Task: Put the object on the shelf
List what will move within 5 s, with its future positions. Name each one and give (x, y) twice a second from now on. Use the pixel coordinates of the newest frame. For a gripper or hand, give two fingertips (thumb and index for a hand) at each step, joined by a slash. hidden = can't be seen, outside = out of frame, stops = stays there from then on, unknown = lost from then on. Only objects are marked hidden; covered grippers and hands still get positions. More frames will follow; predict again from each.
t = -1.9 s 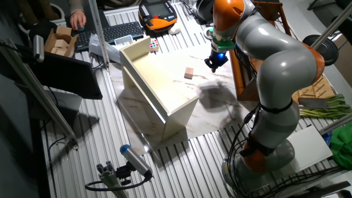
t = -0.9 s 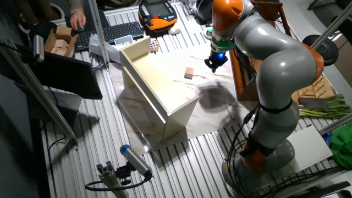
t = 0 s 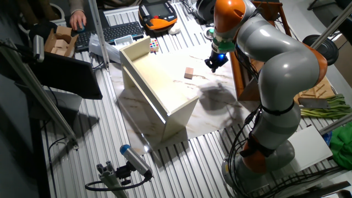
hand on the left: (85, 25)/(81, 28) (85, 25)/(81, 28) (85, 24)/(80, 28) (86, 24)/(80, 28) (86, 24)/(80, 28) (86, 24)/(80, 28) (86, 24)/(80, 28) (85, 22)/(79, 27) (82, 17)/(73, 24) (85, 22)/(79, 27) (85, 24)/(81, 27)
gripper: (212, 72)/(212, 72) (212, 72)/(212, 72) (212, 71)/(212, 71) (212, 71)/(212, 71) (212, 72)/(212, 72) (212, 72)/(212, 72) (210, 72)/(210, 72) (204, 70)/(204, 70) (198, 70)/(198, 70) (193, 73)/(195, 73) (193, 74)/(194, 74)

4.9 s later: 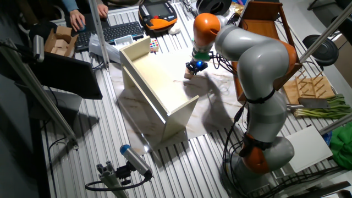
small wooden block: (189, 73) (189, 73) (189, 73) (189, 73) (189, 73) (189, 73) (189, 73) (189, 73) (191, 72) (194, 71) (198, 70)
gripper: (193, 74)/(194, 74) (193, 74)/(194, 74) (191, 74)/(196, 74) (188, 73)/(192, 73) (186, 71)/(193, 72) (183, 70)/(194, 72) (183, 71)/(193, 73) (185, 72)/(192, 73) (186, 72)/(193, 72) (188, 71)/(196, 71) (193, 69)/(201, 69)

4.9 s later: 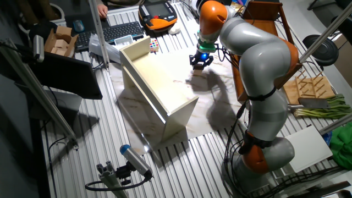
small wooden block: (198, 70) (198, 70) (198, 70) (198, 70) (200, 69) (203, 66) (214, 57) (222, 53) (223, 52) (223, 52) (229, 49)
gripper: (193, 69)/(201, 69) (194, 70)/(201, 70) (194, 69)/(201, 70) (194, 69)/(201, 70) (194, 69)/(202, 69) (200, 65)/(208, 66) (208, 57)/(217, 57) (218, 52)/(226, 52) (218, 51)/(226, 52) stops

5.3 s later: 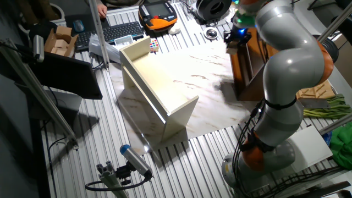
small wooden block: (232, 48) (242, 42) (251, 41) (257, 42) (261, 43) stops
gripper: (226, 48)/(235, 48) (236, 42)/(245, 42) (245, 41)/(254, 40) (254, 42)/(262, 41) (258, 42)/(265, 41) stops

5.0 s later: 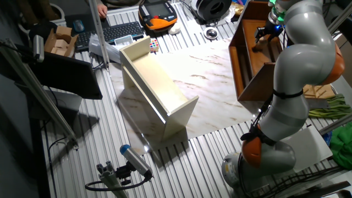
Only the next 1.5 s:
gripper: (256, 42)/(265, 42) (256, 40)/(267, 40) (253, 35)/(266, 34) (247, 33)/(258, 32)

